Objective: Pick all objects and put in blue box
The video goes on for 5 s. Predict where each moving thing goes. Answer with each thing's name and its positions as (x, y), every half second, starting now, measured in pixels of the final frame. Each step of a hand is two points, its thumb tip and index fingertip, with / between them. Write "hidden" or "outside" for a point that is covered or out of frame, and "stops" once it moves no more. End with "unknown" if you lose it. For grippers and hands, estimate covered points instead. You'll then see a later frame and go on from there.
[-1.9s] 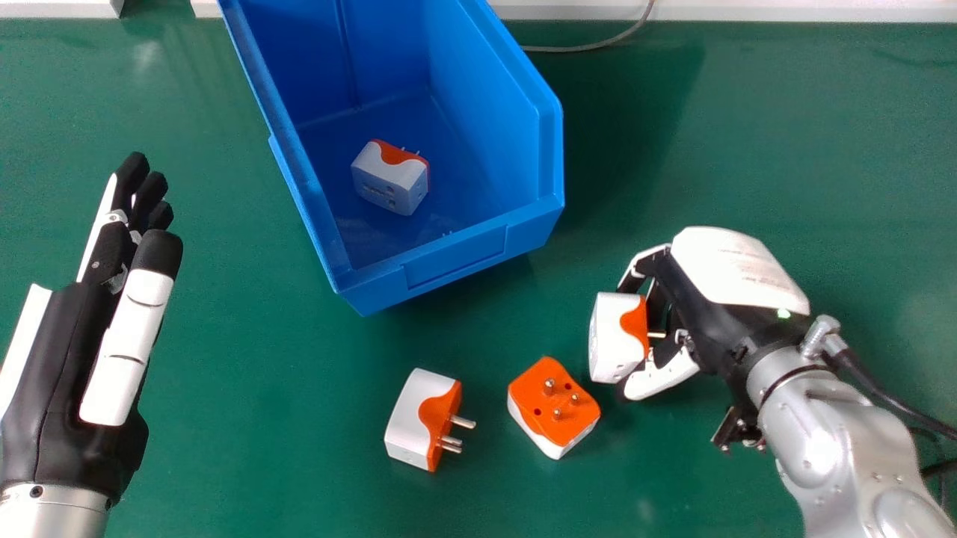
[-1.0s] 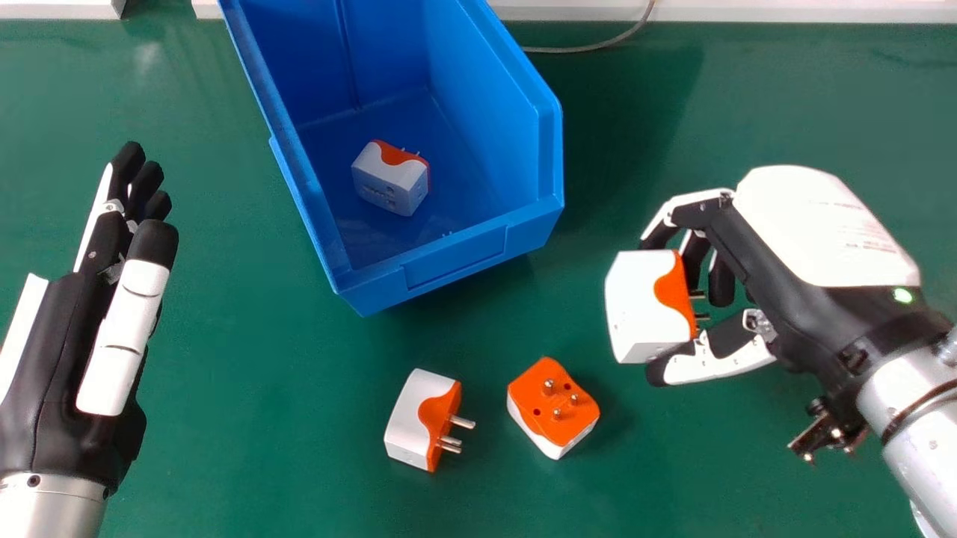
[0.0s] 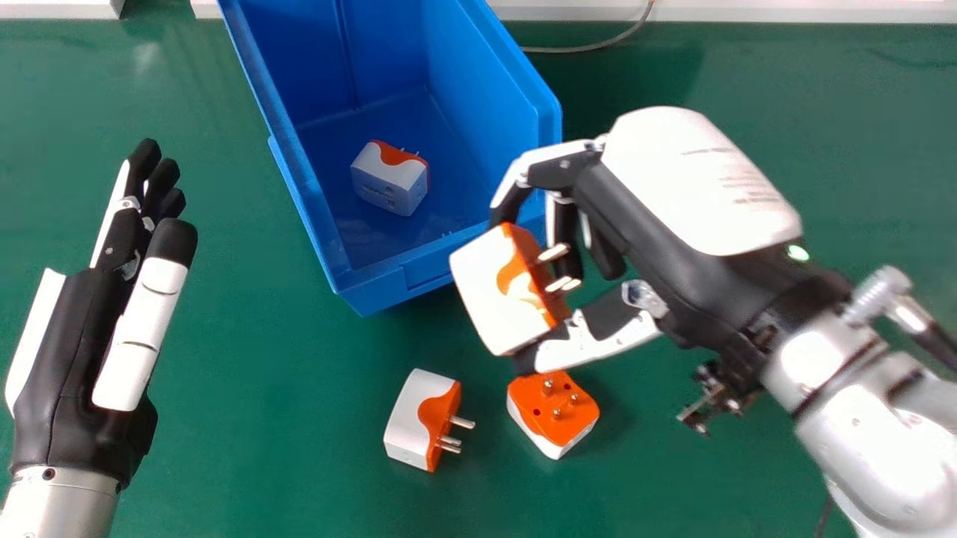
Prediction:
white and orange plug adapter: (508, 288) (435, 236) (405, 154) (386, 128) (379, 128) (389, 127) (424, 143) (439, 153) stops
left robot hand: (178, 227)/(148, 145) (176, 224)/(151, 143) (179, 229)/(157, 148) (180, 231)/(159, 151) (180, 233)/(161, 152) (177, 232)/(158, 152) (180, 240)/(160, 160) (182, 245)/(160, 164) (185, 246)/(160, 164) (188, 244)/(163, 163) (193, 239)/(167, 159)
right robot hand: (519, 363)/(496, 224) (453, 308)/(422, 172) (426, 224)/(395, 93) (407, 190)/(380, 73) (400, 186)/(378, 80) (409, 183)/(390, 82) (410, 164)/(387, 62) (406, 152)/(384, 56) (401, 143)/(382, 44) (391, 128)/(370, 12) (408, 160)/(368, 20)

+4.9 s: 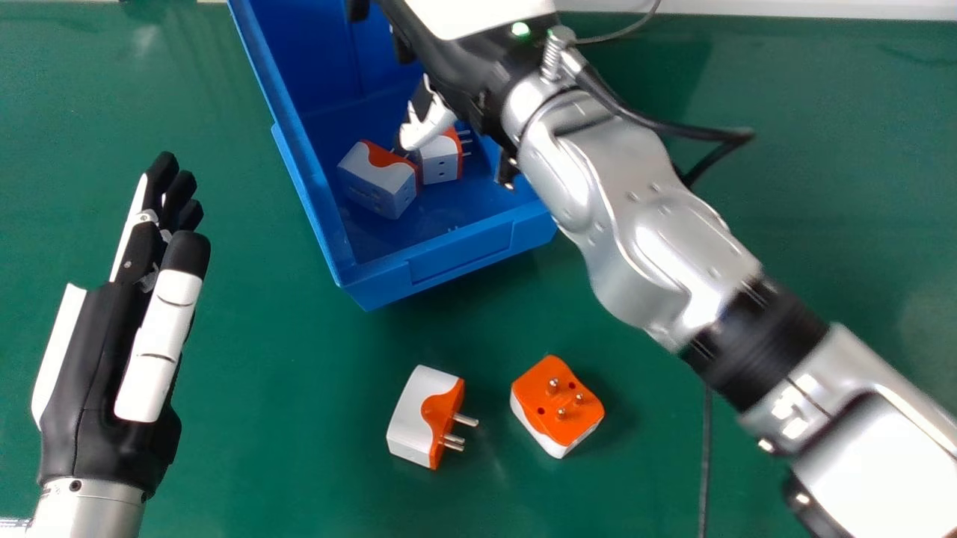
left robot hand: (193, 238)/(167, 158) (193, 243)/(167, 163) (193, 248)/(166, 168) (192, 253)/(165, 172) (188, 255)/(163, 175) (187, 251)/(162, 172) (188, 245)/(162, 165) (188, 238)/(162, 158) (181, 234)/(157, 155) (176, 230)/(152, 149) (175, 229)/(150, 148)
right robot hand: (402, 143)/(356, 13) (431, 224)/(417, 44) (459, 305)/(478, 74) (490, 382)/(534, 117) (531, 448)/(575, 206) (542, 478)/(577, 262) (534, 484)/(555, 296) (526, 490)/(532, 330) (565, 478)/(526, 323) (589, 475)/(512, 326) (586, 483)/(496, 352)

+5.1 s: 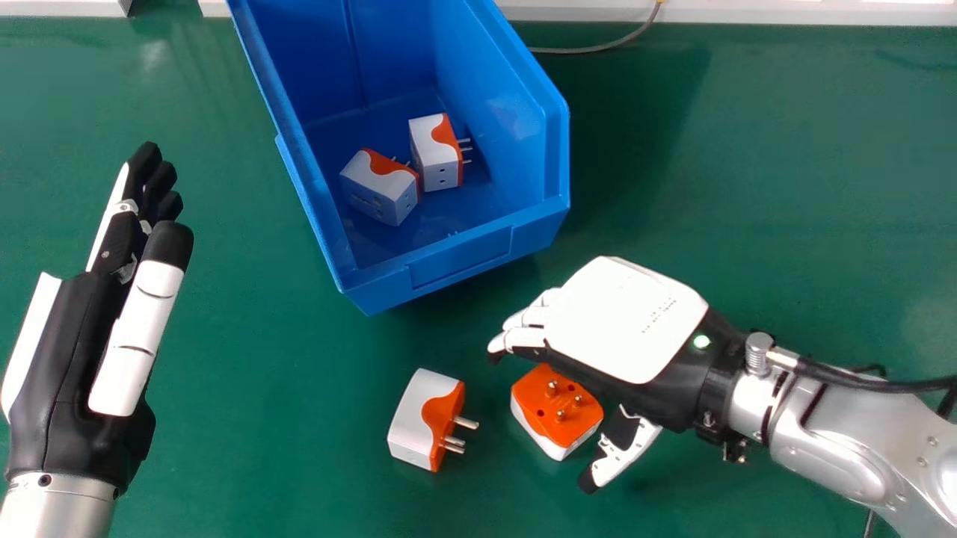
white and orange plug adapter: (555, 407) (555, 407) (555, 407) (555, 407) (557, 409) (564, 415) (564, 405) (570, 396) (575, 397) (579, 415) (566, 388)
left robot hand: (175, 229)/(149, 148) (169, 226)/(144, 143) (159, 221)/(132, 142) (156, 219)/(130, 139) (156, 216)/(130, 135) (157, 218)/(130, 138) (153, 218)/(126, 138) (153, 217)/(124, 136) (151, 217)/(124, 136) (153, 215)/(127, 135) (160, 214)/(133, 136)
right robot hand: (585, 484)/(493, 357) (600, 472)/(507, 359) (602, 467)/(508, 357) (605, 471)/(510, 366) (608, 470)/(517, 374) (612, 456)/(528, 374) (613, 444)/(532, 363) (618, 435)/(541, 354) (623, 437)/(546, 355) (627, 454)/(550, 369) (613, 434)/(535, 342)

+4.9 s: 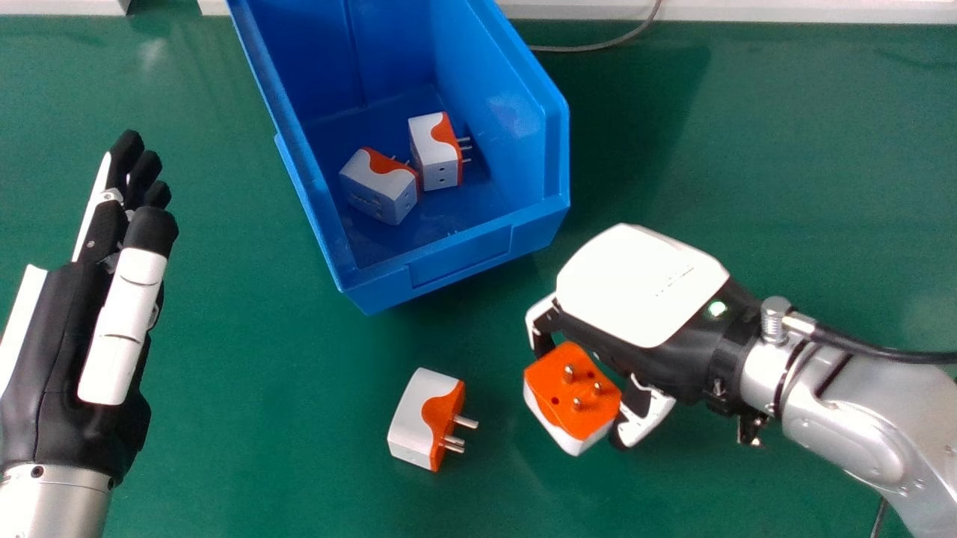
white and orange plug adapter: (573, 398) (541, 350) (477, 229) (413, 108) (375, 117) (383, 127) (386, 118) (390, 123) (388, 124) (403, 138) (442, 198)
left robot hand: (157, 214)/(130, 136) (170, 214)/(147, 136) (176, 208)/(151, 129) (182, 202)/(156, 123) (185, 197)/(165, 118) (185, 202)/(160, 123) (176, 201)/(150, 125) stops
right robot hand: (619, 442)/(541, 353) (589, 399)/(511, 297) (522, 281)/(452, 173) (455, 163)/(392, 49) (420, 166)/(360, 63) (426, 175)/(371, 79) (426, 166)/(376, 67) (427, 174)/(384, 72) (426, 175)/(382, 74) (423, 176)/(384, 66) (375, 186)/(369, 27)

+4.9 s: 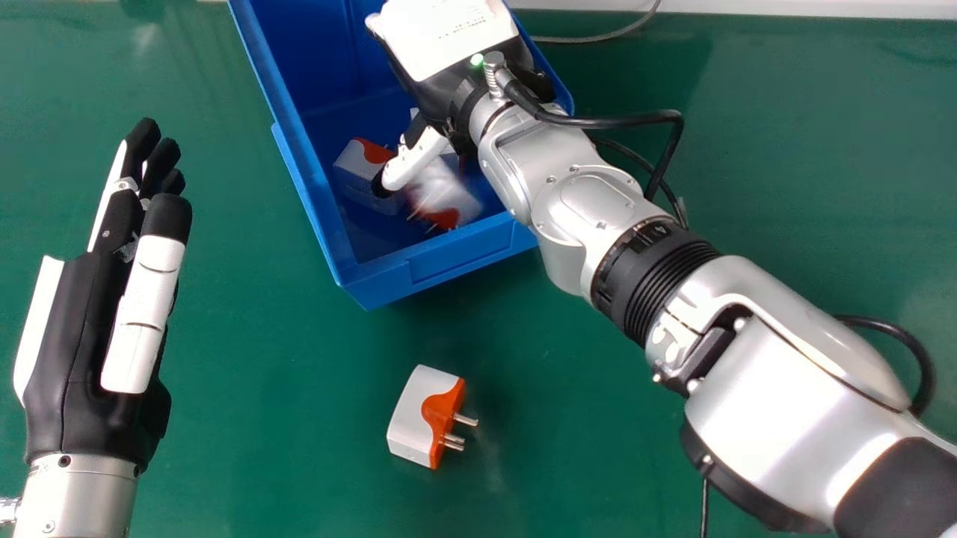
white and orange plug adapter: (443, 196) (438, 205) (433, 213) stops
left robot hand: (173, 200)/(148, 124) (175, 200)/(150, 124) (176, 200)/(152, 124) (176, 197)/(154, 122) (179, 199)/(155, 122) (175, 218)/(152, 142) (177, 226)/(157, 150) (176, 233)/(153, 153) (174, 232)/(150, 152) (173, 228)/(148, 149) (172, 224)/(147, 146)
right robot hand: (378, 188)/(372, 30) (364, 175)/(354, 16) (350, 161)/(336, 3) (383, 192)/(321, 6) (436, 276)/(360, 65) (471, 446)/(386, 224) (496, 527)/(405, 369) (449, 537)/(407, 380) (434, 537)/(415, 366) (430, 537)/(426, 352) (426, 537)/(437, 338)

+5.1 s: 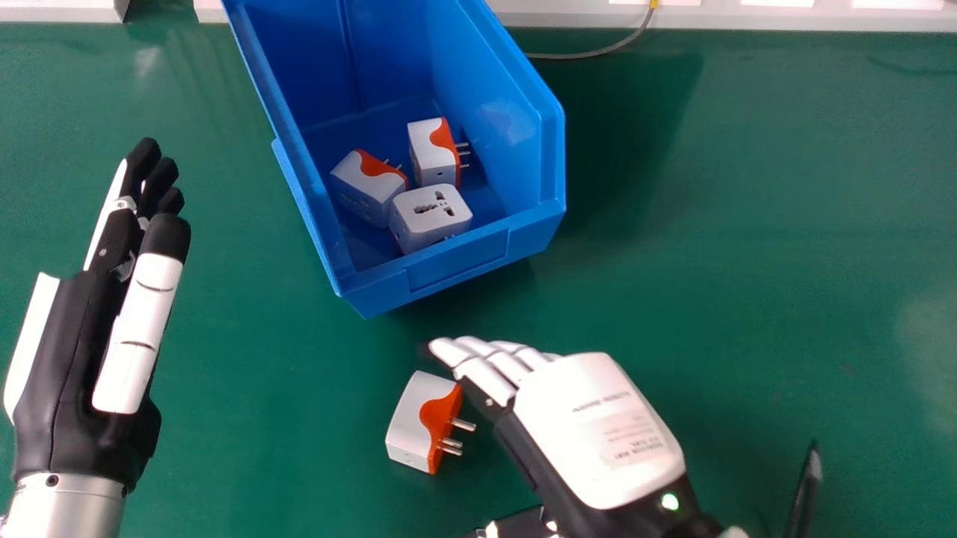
left robot hand: (172, 221)/(148, 145) (167, 216)/(139, 139) (164, 215)/(133, 138) (163, 215)/(134, 138) (165, 211)/(136, 133) (166, 206)/(139, 129) stops
right robot hand: (426, 537)/(422, 350) (435, 531)/(422, 336) (434, 522)/(426, 331) (423, 531)/(434, 342) (423, 518)/(442, 334) (424, 507)/(446, 330) (422, 508)/(445, 342) (419, 501)/(441, 347) (414, 489)/(435, 347) (413, 478)/(431, 348) (418, 472)/(427, 351)

